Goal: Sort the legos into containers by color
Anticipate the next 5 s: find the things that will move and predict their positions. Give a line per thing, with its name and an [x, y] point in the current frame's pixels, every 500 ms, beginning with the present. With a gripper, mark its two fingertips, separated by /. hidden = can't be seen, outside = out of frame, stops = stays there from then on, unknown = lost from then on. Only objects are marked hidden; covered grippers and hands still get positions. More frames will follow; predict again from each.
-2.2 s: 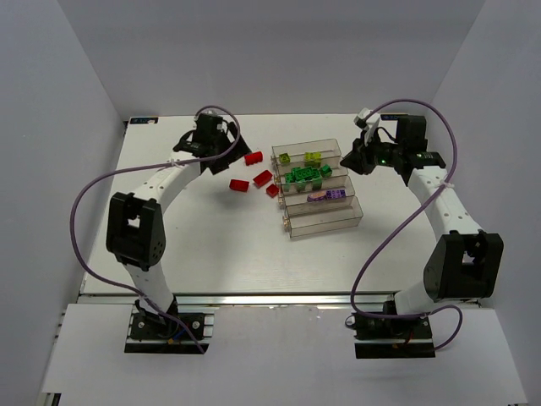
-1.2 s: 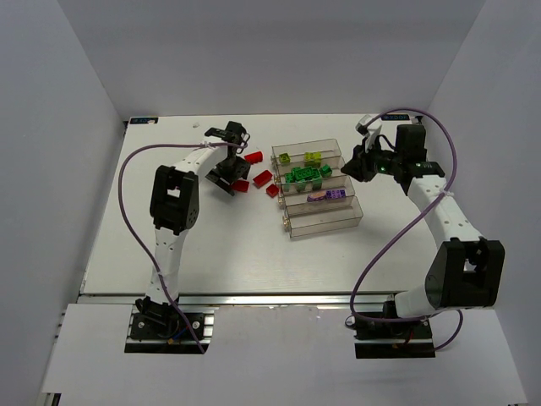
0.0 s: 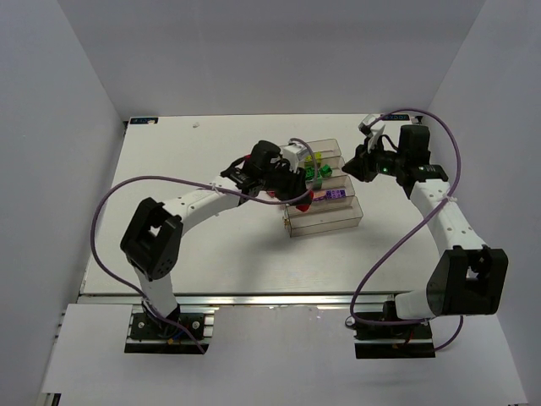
red rectangular lego brick: [305, 201] [317, 215] [321, 221] [320, 225] [320, 225] [321, 225] [321, 225] [323, 225] hidden [324, 224] [324, 224]
robot's left gripper: [304, 197]/[311, 201] [315, 207]/[322, 215] [305, 189]/[322, 206] [234, 164]/[252, 161] [209, 193]/[228, 187] [191, 214]/[213, 206] [175, 222]/[198, 211] [173, 225]/[196, 213] [172, 226]/[195, 213] [173, 225]/[196, 212] [190, 217]/[213, 207]
robot's right gripper: [343, 167]/[345, 165] [343, 173]/[348, 168] [340, 182]/[346, 171] [312, 199]/[311, 185] [269, 201]/[260, 186] [266, 200]/[256, 189] [275, 204]/[264, 193] [276, 202]/[265, 192] [275, 198]/[269, 193] [256, 202]/[251, 195] [278, 196]/[276, 187]

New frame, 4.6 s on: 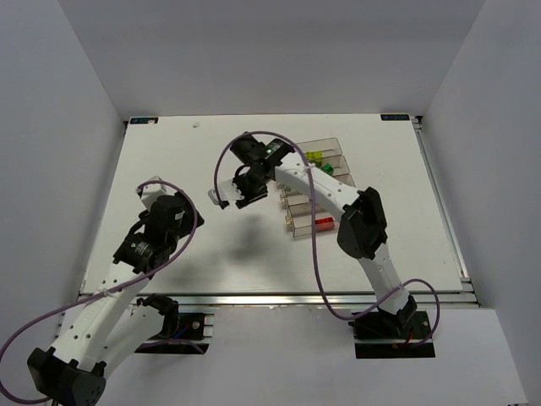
small red square lego brick: hidden hidden [319, 214] [310, 215] [304, 216] stops
red curved lego brick: hidden hidden [263, 178] [263, 178] [263, 178] [262, 178] hidden hidden [318, 194] [326, 205] [324, 208]
robot's left gripper: [173, 224]/[196, 212] [199, 213]/[222, 204] [227, 190]/[249, 186] [242, 181]/[263, 182] [248, 179]/[264, 188] [252, 173]/[265, 182] [253, 177]/[260, 181] [276, 169]/[284, 174] [314, 197]/[320, 203] [320, 204]/[328, 212] [318, 195]/[323, 199]
robot's right gripper: [250, 201]/[245, 193] [299, 198]/[298, 190] [311, 212]/[312, 205] [313, 208]/[316, 194] [323, 191]/[326, 178] [332, 188]/[336, 174] [335, 183]/[338, 176] [339, 176]/[339, 176] [344, 172]/[346, 170] [349, 174]/[352, 170] [347, 175]/[354, 168]

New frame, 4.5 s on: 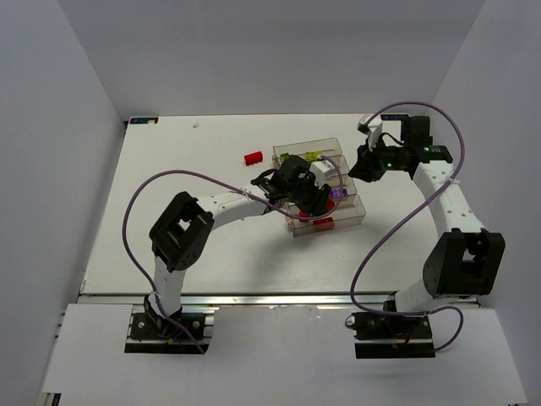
red rectangular lego brick: [254, 158] [254, 158] [254, 158] [254, 158] [251, 156] [248, 153] [253, 153] [304, 181] [317, 203] [311, 218] [303, 226]
robot's left gripper: [320, 204]/[328, 212] [318, 195]/[323, 199] [249, 154]/[261, 157] [246, 152]/[259, 159] [246, 150]/[260, 157] [249, 157]/[254, 159] [251, 152]/[258, 154] [308, 188]/[312, 192] [318, 205]/[323, 209] [314, 204]/[322, 212] [286, 167]/[308, 177]
robot's right gripper: [349, 174]/[352, 170] [347, 175]/[354, 168] [345, 180]/[353, 168] [345, 181]/[354, 167] [345, 184]/[355, 170] [345, 184]/[354, 170] [347, 180]/[351, 174] [353, 176]/[354, 175] [357, 177]/[359, 174] [356, 179]/[361, 173] [362, 171]/[382, 158]

